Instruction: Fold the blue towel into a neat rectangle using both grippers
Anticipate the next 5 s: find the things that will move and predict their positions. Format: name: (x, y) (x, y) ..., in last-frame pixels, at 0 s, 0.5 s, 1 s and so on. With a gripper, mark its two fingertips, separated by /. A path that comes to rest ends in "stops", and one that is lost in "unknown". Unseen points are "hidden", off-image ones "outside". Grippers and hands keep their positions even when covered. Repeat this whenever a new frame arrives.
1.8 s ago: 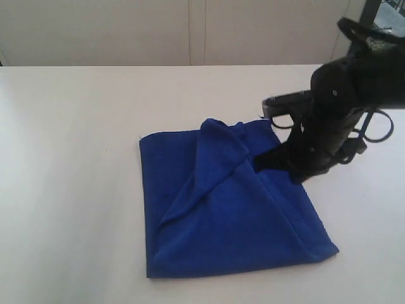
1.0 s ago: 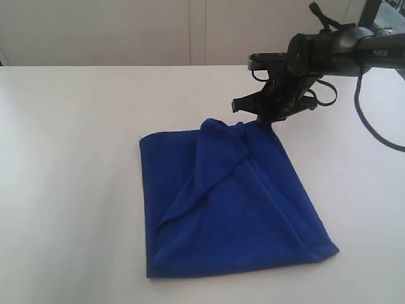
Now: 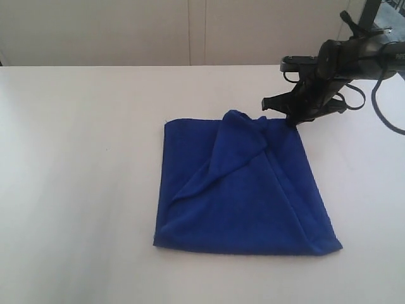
robot's left gripper: outside outside outside (52, 102)/(55, 102) (138, 118)/(140, 118) (149, 133)/(151, 133) (167, 128)/(169, 128) (187, 124)/(189, 123) (228, 139)/(233, 138) (221, 148)/(243, 140) (227, 144)/(247, 136)
robot's right gripper: (289, 123)/(289, 123) (301, 114)/(302, 114) (295, 121)/(296, 121) (274, 129)/(274, 129) (259, 145)/(259, 145) (252, 136)/(252, 136) (232, 138)/(232, 138) (239, 127)/(239, 127) (287, 120)/(287, 120) (291, 120)/(292, 120) (292, 119)/(292, 119)

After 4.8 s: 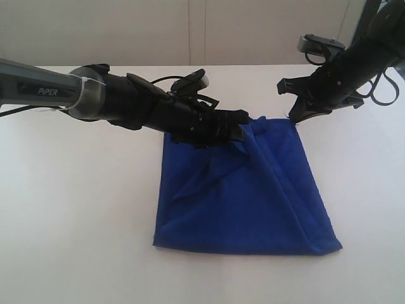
robot's left gripper: (226, 143)/(248, 134) (227, 146)/(247, 139) (232, 148)/(238, 145) (199, 110)/(201, 110) (179, 115)/(181, 115) (179, 116)/(181, 115) (179, 116)/(181, 115) (181, 117)/(183, 116) stops
robot's right gripper: (292, 119)/(292, 119) (292, 119)/(292, 119) (292, 119)/(292, 119) (284, 105)/(284, 105) (266, 113)/(267, 113) (256, 115)/(265, 119) (251, 104)/(252, 104) (222, 133)/(223, 133) (227, 143)/(227, 143) (242, 108)/(249, 109) (232, 126)/(241, 122)

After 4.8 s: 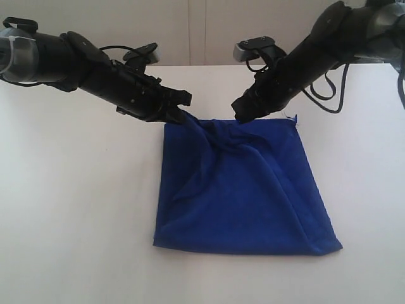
blue towel: (239, 189) (239, 189) (239, 189) (239, 182) (237, 172) (242, 168) (246, 164) (253, 176) (255, 197) (257, 197) (259, 201)
robot's left gripper: (182, 119)/(184, 118) (182, 119)/(184, 118) (182, 120)/(184, 119) (155, 127)/(157, 127) (149, 100)/(151, 100) (149, 89)/(151, 89) (138, 92)/(140, 92) (120, 124)/(122, 123) (117, 152)/(119, 151) (120, 147)/(121, 147) (139, 129)/(141, 129)
robot's right gripper: (238, 120)/(244, 117) (229, 133)/(238, 129) (235, 127)/(235, 127) (270, 97)/(270, 97) (285, 86)/(285, 86) (309, 87)/(310, 87) (349, 92)/(349, 92) (379, 110)/(380, 109) (376, 151)/(377, 151) (399, 111)/(400, 111) (377, 111)/(378, 111)

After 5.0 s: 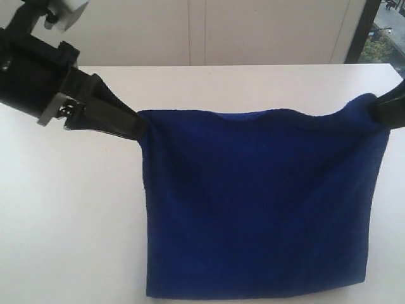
blue towel: (259, 201) (246, 195) (246, 182) (245, 175) (243, 178) (241, 181) (240, 183) (239, 185) stops
robot's left gripper: (139, 129)/(141, 129) (150, 125)/(152, 125) (162, 102)/(164, 101) (169, 92)/(171, 91) (170, 98)/(172, 97) (166, 103)/(169, 103) (165, 113)/(167, 113) (163, 116)/(165, 116) (168, 115)/(170, 115) (162, 119)/(180, 118) (160, 101)/(171, 100)
robot's right gripper: (377, 111)/(378, 111) (334, 113)/(335, 113) (321, 91)/(322, 91) (312, 80)/(313, 79) (305, 89)/(305, 89) (301, 98)/(301, 98) (299, 106)/(299, 106) (296, 113)/(297, 113) (293, 115)/(294, 115) (286, 117)/(300, 115) (287, 102)/(288, 102)

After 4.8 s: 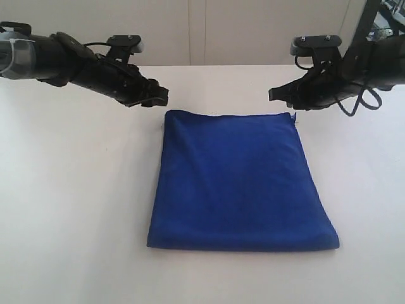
robot's left gripper: (152, 101)/(172, 101) (168, 106)/(170, 106) (173, 105)/(174, 104) (179, 132)/(180, 131) (179, 140)/(180, 140) (173, 144)/(174, 143) stops
robot's right gripper: (287, 105)/(301, 104) (283, 121)/(283, 121) (282, 127)/(283, 127) (282, 127)/(283, 127) (282, 127)/(283, 127) (282, 127)/(283, 127) (292, 127)/(292, 127) (269, 121)/(269, 121) (281, 121)/(281, 121) (286, 114)/(286, 114) (284, 138)/(284, 138)

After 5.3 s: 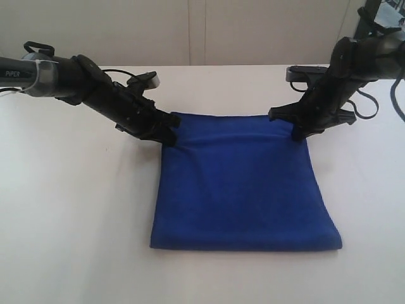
blue towel: (240, 186) (239, 186) (223, 179) (218, 178) stops
robot's left gripper: (173, 143)/(174, 143) (172, 143)/(174, 143) (159, 141)/(160, 141) (158, 136)/(160, 136) (132, 116)/(134, 116) (141, 152)/(143, 153) (153, 201)/(155, 201) (142, 218)/(144, 218) (141, 215)/(143, 216) (140, 215)/(142, 216) (138, 209)/(140, 209)
robot's right gripper: (296, 141)/(297, 141) (296, 132)/(296, 132) (301, 102)/(301, 102) (303, 100)/(303, 100) (310, 107)/(311, 107) (306, 158)/(306, 158) (304, 185)/(304, 185) (300, 182)/(300, 182) (298, 214)/(298, 214) (297, 224)/(297, 224) (293, 221)/(293, 221)

